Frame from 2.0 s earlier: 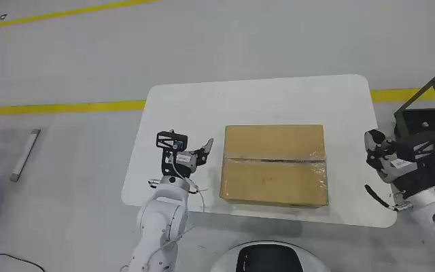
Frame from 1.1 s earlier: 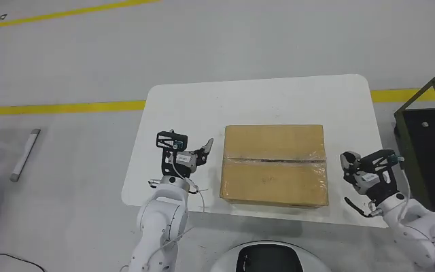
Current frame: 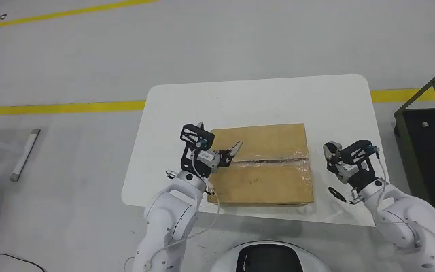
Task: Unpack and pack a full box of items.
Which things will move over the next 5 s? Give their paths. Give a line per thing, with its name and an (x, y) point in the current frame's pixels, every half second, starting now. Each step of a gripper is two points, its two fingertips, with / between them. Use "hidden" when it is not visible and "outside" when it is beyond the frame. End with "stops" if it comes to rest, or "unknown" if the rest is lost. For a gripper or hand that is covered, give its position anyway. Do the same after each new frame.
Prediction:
clear packing tape strip: (259, 161) (259, 161) (259, 161) (259, 161) (256, 160) (253, 159) (230, 144) (178, 139) (170, 156) (152, 156) (145, 152)
robot's left gripper: (199, 125)/(244, 145) (222, 126)/(265, 155) (251, 130)/(289, 167) (272, 139)/(296, 180) (276, 147)/(286, 166) (280, 153)/(280, 153) (235, 125)/(235, 126) (162, 132)/(163, 132) (131, 143)/(155, 148) (97, 150)/(145, 155) (90, 145)/(141, 147)
robot's right gripper: (322, 146)/(322, 145) (345, 144)/(345, 144) (347, 146)/(347, 146) (353, 147)/(353, 147) (354, 148)/(355, 148) (353, 149)/(353, 148) (347, 143)/(347, 143) (334, 141)/(334, 140) (329, 143)/(329, 143) (317, 149)/(318, 148) (303, 165)/(303, 165)

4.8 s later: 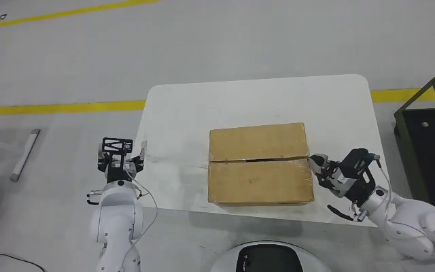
robot's left gripper: (96, 148)/(146, 151) (76, 143)/(130, 144) (151, 115)/(200, 134) (242, 132)/(274, 170) (240, 129)/(263, 166) (240, 115)/(260, 148) (263, 138)/(264, 138) (263, 133)/(266, 141) (244, 81)/(259, 117) (241, 83)/(251, 119) (219, 85)/(247, 117)
robot's right gripper: (306, 159)/(306, 159) (304, 163)/(304, 163) (334, 141)/(334, 141) (348, 143)/(349, 143) (354, 144)/(355, 143) (353, 145)/(353, 145) (350, 145)/(351, 145) (351, 143)/(352, 143) (354, 142)/(354, 142) (352, 144)/(352, 144) (331, 161)/(336, 152)

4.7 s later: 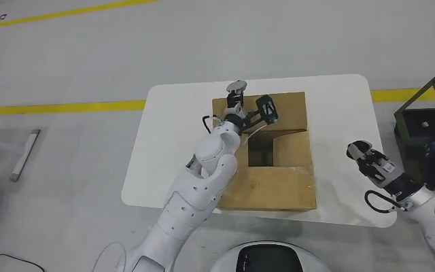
cardboard box: (262, 158) (262, 158) (262, 158) (262, 158) (262, 162) (261, 163) (258, 157) (256, 148) (256, 148) (257, 149) (258, 155)
robot's left gripper: (237, 79)/(252, 114) (206, 100)/(240, 129) (188, 116)/(226, 143) (191, 115)/(229, 142) (190, 114)/(228, 141) (189, 114)/(227, 141) (191, 111)/(231, 138) (216, 109)/(250, 145) (236, 124)/(262, 167) (250, 132)/(270, 180) (248, 138)/(270, 188)
robot's right gripper: (347, 145)/(347, 145) (322, 171)/(330, 157) (306, 175)/(316, 160) (306, 177)/(312, 165) (305, 190)/(310, 175) (302, 193)/(303, 191) (310, 167)/(310, 167) (315, 155)/(315, 155) (315, 158)/(316, 158) (339, 139)/(352, 126) (309, 169)/(309, 169)

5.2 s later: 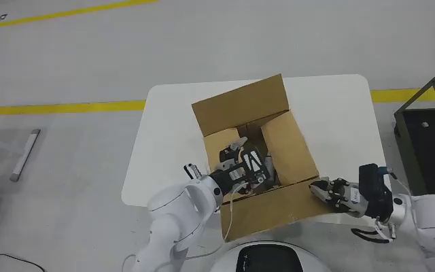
cardboard box: (259, 158) (259, 158) (259, 158) (256, 162) (252, 167) (254, 169) (261, 169) (262, 169) (262, 169) stops
clear bottle with blue label: hidden hidden hidden hidden (228, 178) (229, 176) (234, 172) stops
round metal flange: hidden hidden hidden hidden (249, 176) (252, 176) (257, 175) stops
small silver spray bottle: (268, 169) (268, 169) (268, 169) (264, 174) (258, 181) (259, 183) (265, 182) stops
robot's left gripper: (239, 135)/(263, 182) (234, 130)/(262, 172) (236, 132)/(265, 172) (223, 136)/(252, 172) (214, 144)/(236, 177) (224, 152)/(224, 153) (230, 142)/(231, 143) (192, 114)/(224, 144) (173, 120)/(203, 150) (169, 122)/(201, 149) (185, 114)/(223, 143)
robot's right gripper: (307, 187)/(308, 186) (309, 181)/(309, 180) (319, 164)/(319, 163) (296, 195)/(296, 195) (309, 170)/(309, 170) (312, 161)/(312, 161) (313, 153)/(313, 153) (306, 155)/(306, 154) (310, 156)/(310, 155) (342, 136)/(343, 136) (323, 152)/(323, 152)

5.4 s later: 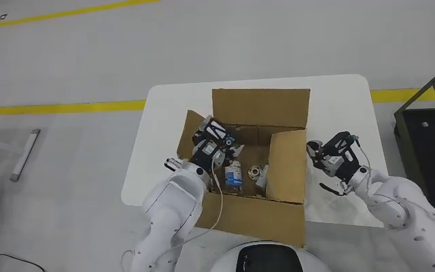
robot's left gripper: (204, 117)/(244, 148) (238, 132)/(276, 164) (248, 151)/(287, 169) (253, 159)/(290, 169) (256, 169)/(285, 163) (264, 174)/(291, 166) (271, 164)/(298, 155) (295, 152)/(338, 170) (317, 164)/(365, 194) (321, 172)/(367, 202) (317, 171)/(363, 200)
robot's right gripper: (304, 146)/(304, 145) (305, 146)/(305, 145) (334, 156)/(335, 156) (333, 158)/(334, 158) (327, 167)/(328, 166) (321, 166)/(321, 166) (330, 157)/(341, 150) (365, 139)/(386, 138) (377, 136)/(394, 133) (378, 135)/(389, 141) (340, 143)/(343, 146)

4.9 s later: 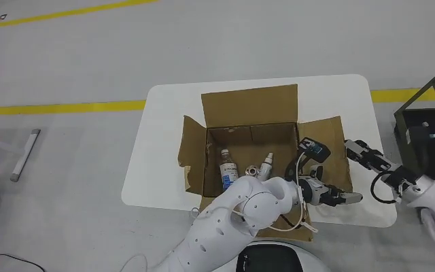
cardboard box: (255, 162) (255, 162) (255, 162) (254, 162) (254, 162) (254, 162) (254, 162) (256, 161) (271, 155) stops
clear bottle with blue label: (229, 174) (229, 174) (229, 174) (228, 174) (228, 174) hidden hidden hidden (245, 153) (216, 126) (170, 122)
round metal flange: (252, 172) hidden hidden hidden (251, 173) (251, 173) (251, 173) (253, 172) (265, 168) stops
small silver spray bottle: (264, 171) hidden hidden hidden (263, 171) (263, 171) (263, 171) (264, 171) (278, 165) stops
robot's left gripper: (318, 172)/(364, 201) (307, 164)/(352, 189) (236, 149)/(276, 165) (223, 154)/(261, 170) (220, 162)/(258, 174) (212, 167)/(250, 173) (212, 172)/(243, 176) (222, 172)/(240, 174) (234, 153)/(254, 156) (206, 129)/(228, 129) (156, 123)/(179, 121)
robot's right gripper: (345, 142)/(350, 147) (335, 147)/(335, 147) (336, 144)/(336, 145) (334, 145)/(334, 145) (335, 145)/(335, 145) (335, 146)/(335, 146) (335, 146)/(336, 146) (337, 143)/(337, 143) (352, 129)/(352, 129) (355, 131)/(355, 131) (354, 133)/(354, 133)

